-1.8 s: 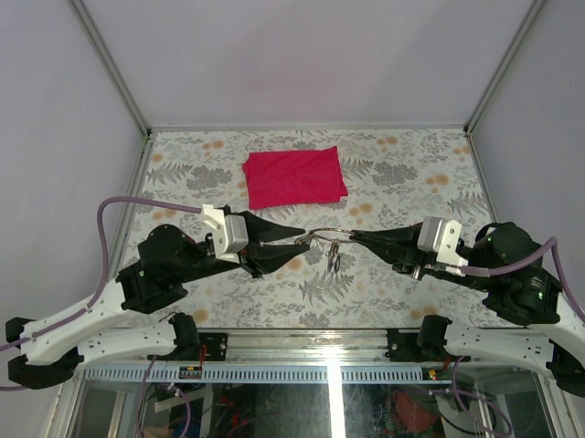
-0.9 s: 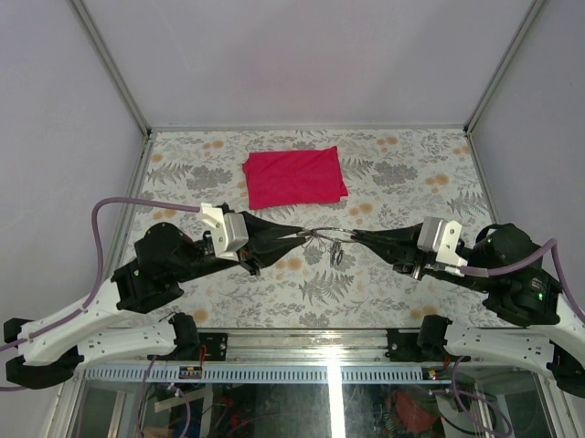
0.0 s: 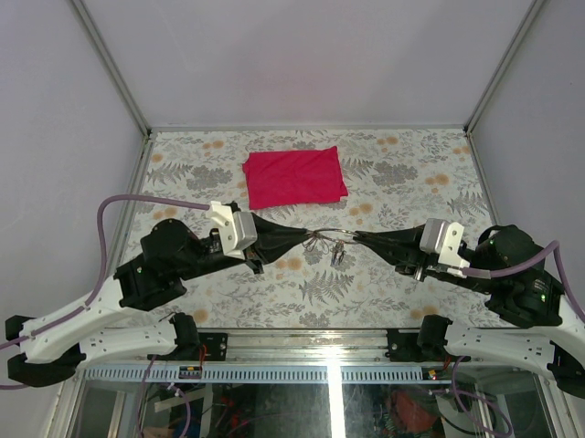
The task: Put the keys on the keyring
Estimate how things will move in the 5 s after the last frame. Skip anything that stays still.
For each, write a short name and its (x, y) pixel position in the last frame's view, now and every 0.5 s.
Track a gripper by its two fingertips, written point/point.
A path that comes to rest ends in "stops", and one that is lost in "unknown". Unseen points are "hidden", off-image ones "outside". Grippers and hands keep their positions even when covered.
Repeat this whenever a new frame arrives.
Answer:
large metal keyring with tagged keys: (331, 242) (330, 243) (330, 242) (332, 244) (333, 245) (337, 243) (337, 245) (339, 252) stops
robot's left gripper: (309, 233)/(309, 235) (306, 233)/(306, 234) (308, 232)/(308, 232) (311, 235)/(311, 235) (311, 235)/(311, 235) (310, 235)/(311, 235) (309, 229)/(312, 241) (315, 238)/(319, 261) (323, 248)/(325, 261) (322, 249)/(323, 255) (319, 249)/(319, 254)

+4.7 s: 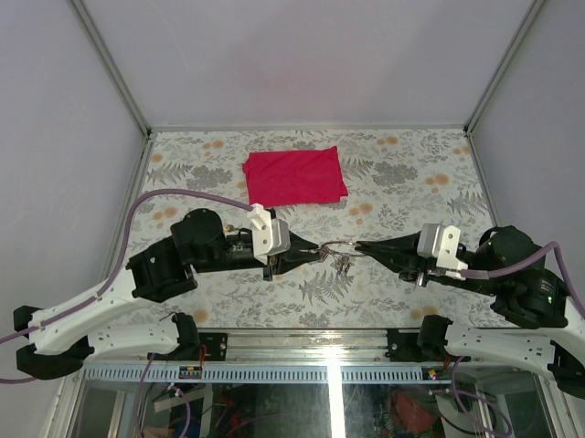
large metal keyring with tagged keys: (341, 254) (340, 256) (317, 275) (289, 316) stops
robot's left gripper: (320, 249)/(321, 254) (319, 250)/(320, 255) (320, 251)/(321, 255) (318, 248)/(318, 248) (289, 224)/(295, 230) (243, 215)/(261, 217) (233, 213)/(253, 213) (234, 215)/(255, 216) (234, 215)/(255, 217) (231, 213)/(252, 216) (213, 209)/(236, 211)
robot's right gripper: (353, 243)/(353, 243) (345, 245)/(347, 239) (339, 249)/(344, 230) (330, 255)/(336, 235) (327, 272)/(337, 257) (300, 295)/(310, 284) (296, 291)/(306, 285) (295, 291)/(304, 287) (294, 286)/(303, 283) (281, 283)/(288, 280) (262, 297)/(269, 292)

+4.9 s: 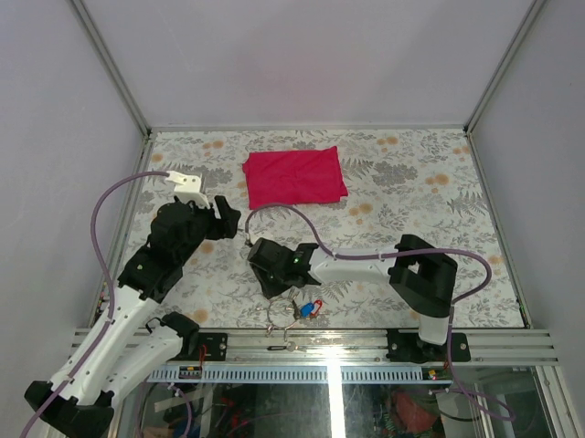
large metal keyring with tagged keys: (289, 316) (289, 316) (289, 316) (292, 297) (299, 248) (283, 201) (289, 217) (290, 223) (289, 218) (281, 212) (273, 207)
robot's left gripper: (216, 209)/(238, 211) (211, 210)/(235, 212) (210, 210)/(234, 212) (213, 196)/(236, 202) (238, 184)/(258, 202) (266, 179)/(283, 203) (292, 184)/(308, 206) (285, 175)/(297, 186) (288, 175)/(295, 182) (286, 179)/(286, 180) (280, 185)/(281, 186)
robot's right gripper: (265, 293)/(272, 290) (261, 301)/(267, 296) (266, 297)/(266, 297) (271, 263)/(271, 263) (290, 205)/(290, 205) (294, 175)/(294, 175) (289, 176)/(289, 176) (290, 175)/(290, 175) (290, 176)/(290, 176) (297, 178)/(306, 174) (302, 158)/(316, 152)

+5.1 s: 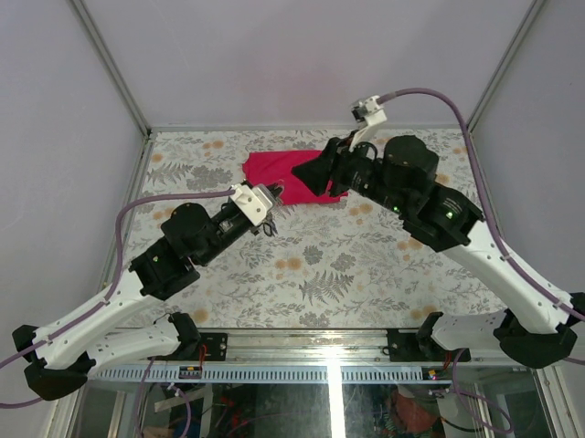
large metal keyring with tagged keys: (272, 207) (272, 207) (272, 207) (276, 214) (274, 213) (272, 209) (265, 209) (257, 199) (258, 204) stops
robot's left gripper: (280, 186)/(281, 187) (283, 188)/(283, 189) (282, 188)/(283, 189) (277, 184)/(283, 190) (280, 186)/(281, 187) (277, 184)/(277, 185) (271, 186)/(272, 186) (260, 171)/(261, 172) (260, 175)/(261, 176) stops
robot's right gripper: (293, 169)/(306, 163) (282, 186)/(289, 183) (281, 183)/(281, 183) (281, 184)/(281, 184) (279, 184)/(281, 183) (313, 177)/(324, 174) (298, 210)/(310, 206) (258, 233)/(268, 230) (223, 215)/(236, 213) (220, 222)/(231, 217) (224, 226)/(230, 223)

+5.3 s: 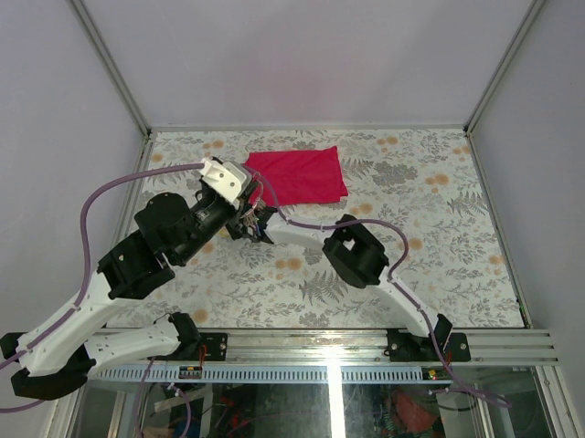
large metal keyring with tagged keys: (254, 208) (256, 208) (258, 211) (260, 214) stops
key with yellow tag: (229, 233) (285, 258) (309, 280) (311, 288) (310, 289) (310, 289) (310, 290) (308, 292) (304, 291) stops
robot's left gripper: (256, 180)/(257, 180) (258, 183)/(259, 183) (262, 189)/(263, 189) (262, 189)/(263, 190) (263, 191)/(264, 192) stops
robot's right gripper: (234, 229)/(234, 229) (296, 256)/(296, 256) (309, 269)/(309, 269) (308, 281)/(311, 275) (310, 276)/(318, 269) (300, 280)/(309, 273) (306, 284)/(314, 279) (309, 284)/(311, 283) (310, 278)/(310, 278) (313, 282)/(320, 276) (307, 267)/(318, 265)

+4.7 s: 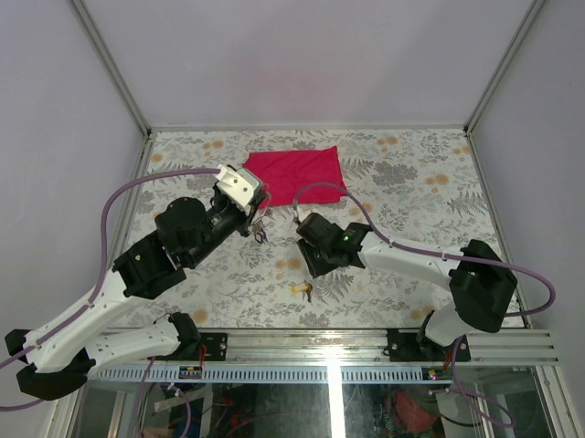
robot's right gripper: (312, 272)/(320, 268) (306, 267)/(320, 266) (302, 276)/(314, 274) (304, 277)/(314, 275) (305, 282)/(313, 280) (306, 283)/(308, 283) (305, 284)/(305, 284) (312, 286)/(312, 286) (294, 275)/(307, 269) (300, 282)/(311, 278) (303, 284)/(308, 283)

